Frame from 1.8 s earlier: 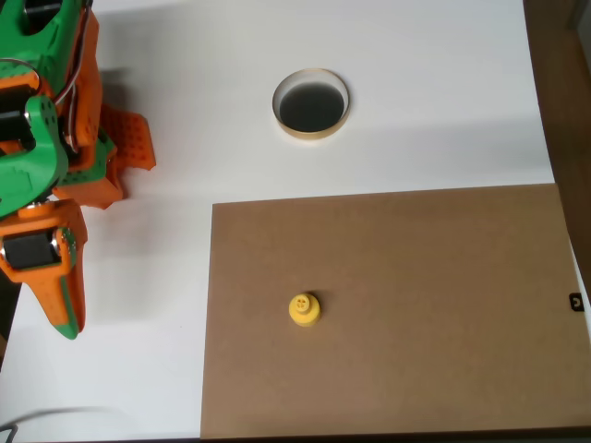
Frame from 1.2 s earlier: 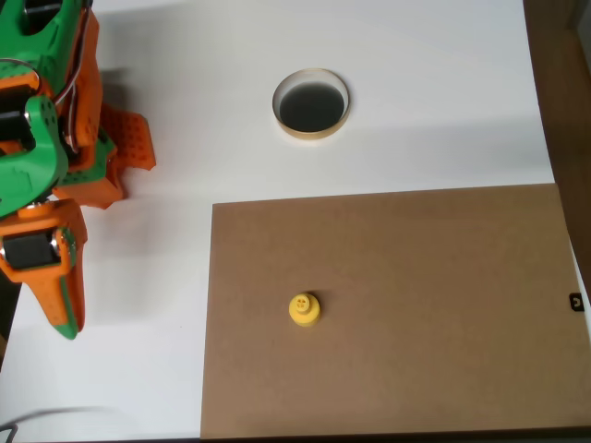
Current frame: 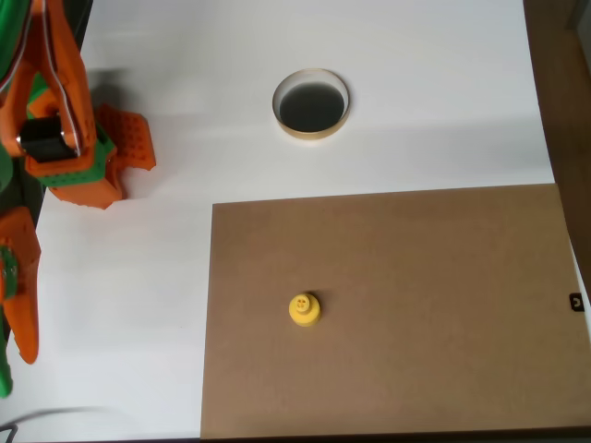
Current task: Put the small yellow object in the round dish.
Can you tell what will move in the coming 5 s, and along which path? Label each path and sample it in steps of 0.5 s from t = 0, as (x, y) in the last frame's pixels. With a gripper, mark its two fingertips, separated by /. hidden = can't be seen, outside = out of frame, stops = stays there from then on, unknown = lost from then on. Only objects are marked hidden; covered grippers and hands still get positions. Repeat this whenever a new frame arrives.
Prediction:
small yellow peg: (305, 309) (305, 309) (305, 309) (305, 309) (305, 309) (305, 309) (305, 309) hidden hidden (312, 145) (304, 104)
gripper: (32, 372)/(15, 393) (118, 360)/(119, 396) (186, 348)/(207, 385) (247, 312)/(282, 342) (274, 293)/(311, 321) (283, 289)/(315, 311) (294, 302)/(326, 323) (297, 306)/(315, 318) (300, 285)/(317, 293) (316, 177)/(336, 175) (295, 113)/(312, 107)

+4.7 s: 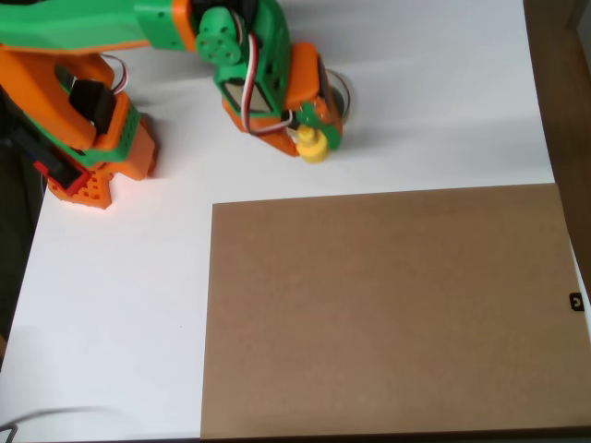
small yellow peg: (312, 145) (299, 77) (295, 78) (307, 80) (315, 85) (322, 89) (329, 92) stops
gripper: (303, 154)/(322, 151) (294, 89)/(311, 81) (292, 91)/(307, 82) (302, 93)/(317, 84) (295, 99)/(323, 82) (275, 136)/(309, 118) (213, 273)/(252, 274) (130, 333)/(146, 355) (67, 351)/(54, 377) (63, 344)/(45, 362) (74, 342)/(63, 354)

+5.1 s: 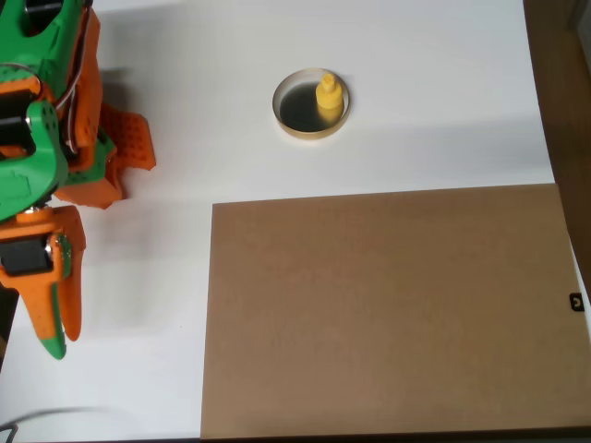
gripper: (73, 346)/(65, 355) (64, 350)/(64, 350) (60, 354)/(60, 355) stops

